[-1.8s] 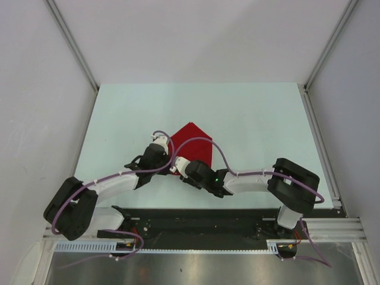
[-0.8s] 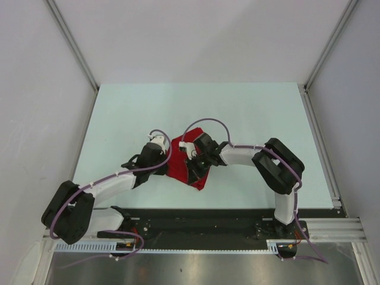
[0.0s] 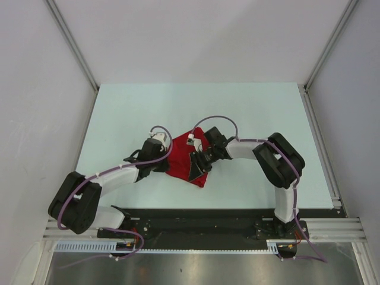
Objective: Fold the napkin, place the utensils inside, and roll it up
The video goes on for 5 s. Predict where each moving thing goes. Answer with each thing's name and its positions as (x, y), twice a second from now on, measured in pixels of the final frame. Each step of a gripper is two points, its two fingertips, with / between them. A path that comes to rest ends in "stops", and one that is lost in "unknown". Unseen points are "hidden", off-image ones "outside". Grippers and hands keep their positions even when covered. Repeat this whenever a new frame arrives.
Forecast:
robot's left gripper: (168, 165)/(168, 165) (168, 165)/(168, 165) (168, 165)/(168, 165) (168, 165)/(168, 165) (169, 164)/(169, 164) (168, 164)/(168, 164) (168, 164)/(168, 164) (168, 164)/(168, 164) (169, 164)/(169, 164) (160, 161)/(168, 161) (158, 164)/(169, 163)
robot's right gripper: (189, 180)/(192, 179) (190, 180)/(197, 171) (194, 181)/(197, 175) (199, 178)/(199, 178) (197, 179)/(200, 176) (188, 175)/(198, 160) (182, 185)/(188, 168) (180, 178)/(185, 164) (181, 175)/(183, 170) stops

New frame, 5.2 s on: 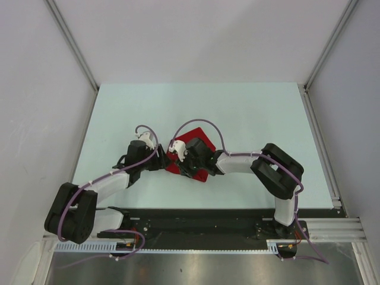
red cloth napkin: (191, 156) (191, 155) (191, 155) (191, 155) (191, 155) (192, 155) (192, 155) (192, 155) (192, 154) (192, 155) (196, 163)
robot's left gripper: (161, 162)/(171, 160) (163, 164)/(170, 162) (162, 162)/(171, 160) (163, 160)/(169, 159) (168, 161)/(168, 161) (169, 161)/(169, 161) (170, 161)/(170, 161) (170, 161)/(170, 161) (170, 161)/(170, 161) (168, 161)/(169, 161) (158, 156)/(168, 155)
robot's right gripper: (182, 173)/(183, 170) (182, 173)/(183, 170) (182, 174)/(183, 171) (181, 174)/(183, 171) (180, 176)/(184, 170) (182, 176)/(189, 163) (185, 177)/(188, 170) (188, 177)/(191, 171) (186, 176)/(191, 167) (187, 173)/(189, 170) (187, 181)/(188, 180)

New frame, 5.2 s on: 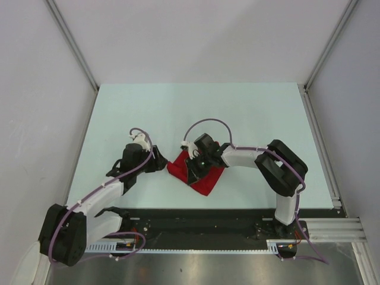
red cloth napkin: (198, 168) (203, 171) (204, 171) stops
robot's left gripper: (157, 162)/(167, 161) (167, 164)/(178, 164) (174, 163)/(184, 163) (181, 163)/(185, 163) (184, 164)/(184, 164) (184, 165)/(184, 165) (184, 165)/(184, 165) (184, 165)/(184, 165) (180, 164)/(185, 164) (174, 161)/(183, 162) (180, 165)/(188, 166)
robot's right gripper: (189, 184)/(190, 183) (194, 185)/(195, 185) (198, 185)/(198, 185) (198, 184)/(198, 184) (199, 180)/(204, 180) (192, 176)/(202, 168) (195, 188)/(204, 179) (198, 187)/(202, 182) (197, 187)/(198, 186) (198, 189)/(199, 188) (200, 188)/(200, 188)

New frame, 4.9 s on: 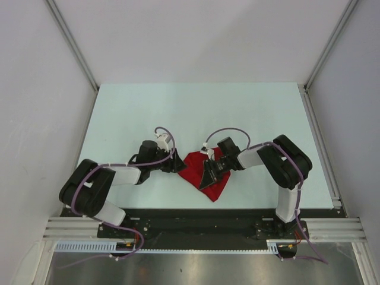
robot's left gripper: (179, 165)/(187, 166) (188, 168)/(188, 168) (188, 168)/(188, 168) (188, 168)/(188, 168) (188, 168)/(188, 168) (179, 161)/(188, 162) (171, 160)/(181, 162) (181, 166)/(189, 169) (185, 170)/(192, 174) (186, 168)/(193, 171) (191, 169)/(191, 169)
robot's right gripper: (200, 188)/(200, 188) (200, 188)/(202, 188) (194, 175)/(204, 168) (191, 188)/(198, 176) (192, 183)/(199, 172) (191, 182)/(193, 180) (194, 186)/(195, 186) (196, 184)/(197, 184) stops

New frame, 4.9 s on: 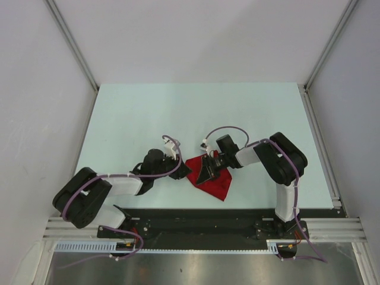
robot's left gripper: (190, 169)/(192, 170) (192, 168)/(192, 168) (192, 167)/(192, 167) (190, 166)/(194, 167) (179, 162)/(191, 165) (181, 163)/(191, 165) (184, 163)/(189, 164) (186, 163)/(188, 164) (187, 163)/(189, 164) (186, 163)/(189, 164) (179, 157)/(190, 158)
robot's right gripper: (197, 184)/(198, 184) (198, 180)/(204, 180) (201, 175)/(210, 171) (204, 183)/(207, 181) (203, 182)/(205, 181) (200, 181)/(202, 180) (198, 181)/(202, 180) (202, 169)/(211, 162) (196, 181)/(204, 169) (198, 181)/(203, 173) (199, 180)/(202, 176)

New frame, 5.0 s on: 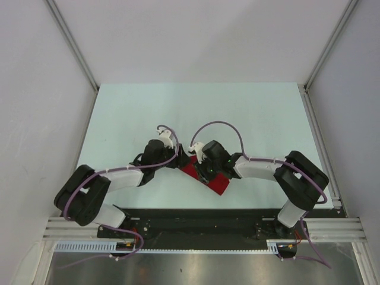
robot's left gripper: (179, 157)/(190, 158) (172, 161)/(184, 162) (179, 165)/(187, 165) (186, 165)/(186, 165) (187, 165)/(188, 165) (187, 166)/(188, 166) (187, 164)/(189, 164) (175, 156)/(186, 156) (167, 161)/(178, 161) (179, 163)/(186, 164) (187, 164)/(188, 165)

